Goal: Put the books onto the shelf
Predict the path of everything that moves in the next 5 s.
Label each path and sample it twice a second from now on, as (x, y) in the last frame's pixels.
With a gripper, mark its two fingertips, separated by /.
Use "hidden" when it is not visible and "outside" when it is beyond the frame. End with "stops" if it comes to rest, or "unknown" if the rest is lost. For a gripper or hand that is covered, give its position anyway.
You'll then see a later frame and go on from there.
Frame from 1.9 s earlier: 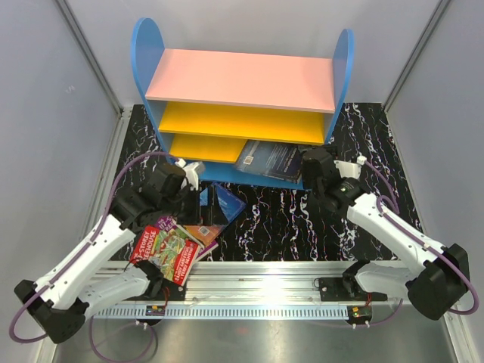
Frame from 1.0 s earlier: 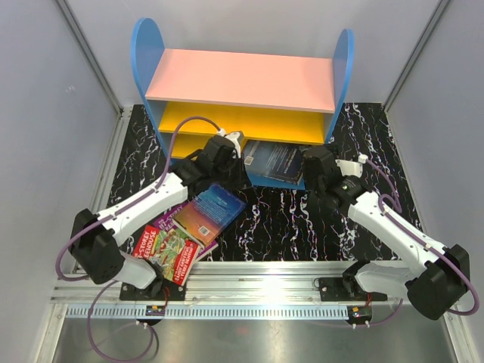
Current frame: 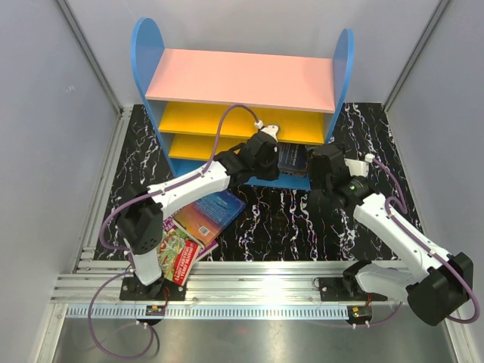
blue Jane Eyre book: (209, 214) (209, 214) (209, 214) (209, 214) (209, 214) (209, 214) (210, 214) (210, 213) (211, 213) (199, 215) (206, 232)
robot's left gripper: (277, 173)/(277, 173) (279, 173)/(279, 173) (279, 173)/(279, 173) (258, 194)/(258, 194) (173, 196)/(194, 189) (161, 199)/(180, 190) (167, 202)/(185, 195) (170, 202)/(186, 195) (173, 203)/(188, 196) (172, 200)/(190, 193) (154, 192)/(174, 182)
robot's right gripper: (308, 147)/(311, 169) (309, 147)/(311, 169) (308, 147)/(310, 169) (303, 143)/(311, 165) (261, 178)/(278, 193) (241, 215)/(259, 228) (218, 219)/(232, 233) (203, 220)/(212, 236) (208, 228)/(210, 232) (193, 225)/(199, 228) (206, 246)/(214, 244)

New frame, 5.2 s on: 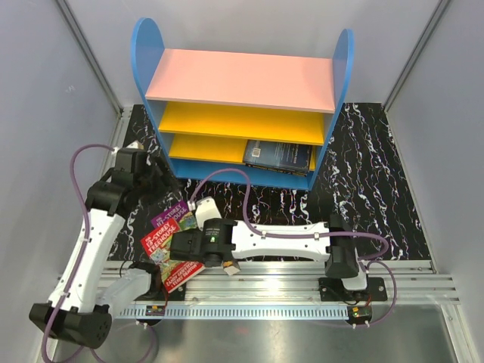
blue Jane Eyre book: (221, 244) (218, 240) (219, 231) (220, 225) (213, 220) (200, 200) (189, 164) (182, 118) (175, 71) (167, 41) (158, 43)
robot's left gripper: (161, 196)/(181, 184) (189, 202)/(211, 191) (206, 215)/(217, 208) (211, 210)/(218, 206) (205, 203)/(213, 199) (182, 200)/(189, 198) (168, 145)/(176, 144) (142, 144)/(150, 145) (157, 56)/(167, 58) (135, 41)/(145, 40) (124, 39)/(131, 37)
robot's right gripper: (220, 249)/(227, 246) (220, 244)/(226, 239) (219, 238)/(226, 234) (216, 236)/(224, 232) (213, 232)/(221, 229) (228, 205)/(257, 198) (238, 205)/(267, 201) (257, 201)/(285, 201) (270, 208)/(296, 208) (272, 211)/(297, 212) (269, 214)/(295, 214)

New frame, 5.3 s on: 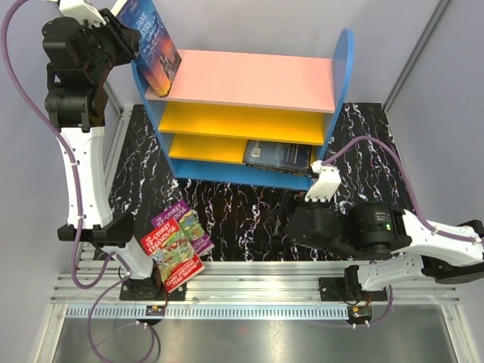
red Treehouse book: (172, 255) (172, 255) (172, 255) (172, 255) (172, 254) (172, 254) (171, 254) (171, 255) (183, 258) (204, 194) (204, 183)
robot's left gripper: (127, 33)/(135, 31) (108, 23)/(137, 14) (87, 81)/(115, 60) (136, 208)/(155, 184) (149, 240)/(166, 216) (148, 240)/(167, 217) (146, 232)/(167, 212) (146, 232)/(167, 211) (144, 228)/(166, 207) (166, 189)/(178, 174) (178, 175)/(184, 162)
robot's right gripper: (269, 215)/(295, 215) (270, 216)/(298, 215) (273, 216)/(301, 214) (236, 235)/(263, 222) (195, 253)/(218, 248) (189, 258)/(210, 262) (185, 256)/(199, 261) (188, 266)/(190, 266) (199, 269)/(202, 269) (219, 210)/(223, 211) (219, 203)/(223, 203)

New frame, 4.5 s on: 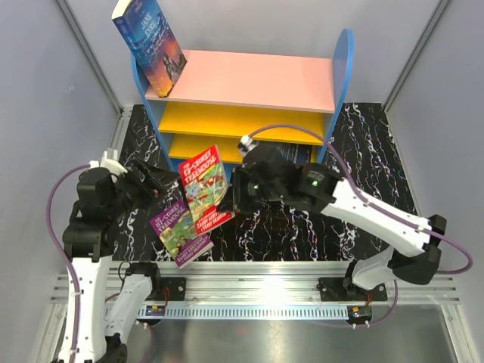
red Treehouse book: (206, 190) (204, 182) (204, 178) (200, 165) (197, 152) (192, 90) (185, 59) (174, 53) (164, 47) (160, 46) (160, 46)
robot's left gripper: (166, 189)/(178, 174) (178, 175)/(184, 162) (194, 159)/(195, 157) (188, 141)/(188, 141) (174, 113)/(176, 113) (156, 52)/(158, 52) (172, 19)/(175, 19) (148, 30)/(151, 30) (140, 31)/(144, 30) (135, 39)/(165, 33) (120, 60)/(156, 52)
robot's right gripper: (219, 210)/(223, 210) (219, 203)/(223, 203) (215, 200)/(218, 200) (220, 198)/(223, 198) (212, 198)/(236, 200) (254, 213)/(275, 215) (271, 221)/(294, 228) (268, 224)/(290, 235) (264, 223)/(284, 236) (264, 220)/(283, 233) (273, 222)/(290, 235)

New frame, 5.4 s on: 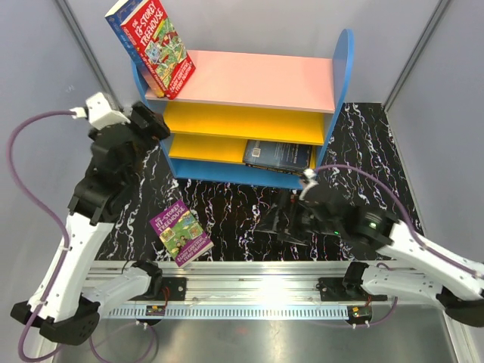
purple Treehouse book: (181, 233) (181, 233) (179, 233) (179, 233) (179, 232) (182, 229) (182, 229) (182, 229) (182, 229) (187, 226) (200, 221)
robot's left gripper: (132, 132)/(160, 115) (162, 236)/(182, 217) (165, 256)/(184, 236) (169, 253)/(187, 234) (169, 253)/(187, 233) (170, 248)/(187, 228) (169, 247)/(187, 227) (170, 247)/(187, 227) (170, 247)/(187, 227) (170, 246)/(187, 227) (175, 239)/(191, 220)
robot's right gripper: (256, 228)/(277, 236) (204, 234)/(225, 238) (189, 232)/(208, 235) (193, 229)/(207, 231) (191, 228)/(202, 231) (197, 261)/(206, 262) (205, 258)/(215, 259) (207, 236)/(217, 238) (206, 237)/(212, 238) (202, 237)/(202, 237) (207, 234)/(207, 234)

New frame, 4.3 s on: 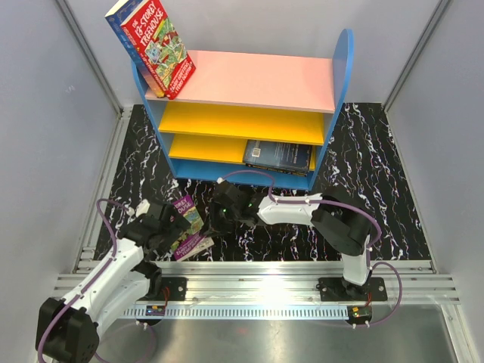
purple Treehouse book: (182, 228) (196, 223) (207, 218) (211, 219) (223, 229) (225, 227) (224, 213) (223, 201) (223, 195) (221, 190) (222, 185)
robot's left gripper: (170, 246)/(188, 227) (170, 245)/(188, 226) (191, 229)/(197, 211) (199, 218)/(198, 200) (219, 222)/(220, 220) (217, 219)/(219, 216) (207, 205)/(210, 202) (206, 186)/(208, 183) (206, 179)/(208, 176) (206, 172)/(207, 169) (206, 168)/(207, 165)
robot's right gripper: (201, 235)/(205, 236) (205, 238)/(205, 238) (210, 214)/(210, 214) (204, 202)/(204, 202) (211, 209)/(211, 209) (223, 226)/(242, 233) (267, 252)/(284, 262) (253, 211)/(258, 225) (224, 198)/(230, 212) (236, 201)/(238, 215) (235, 195)/(235, 207)

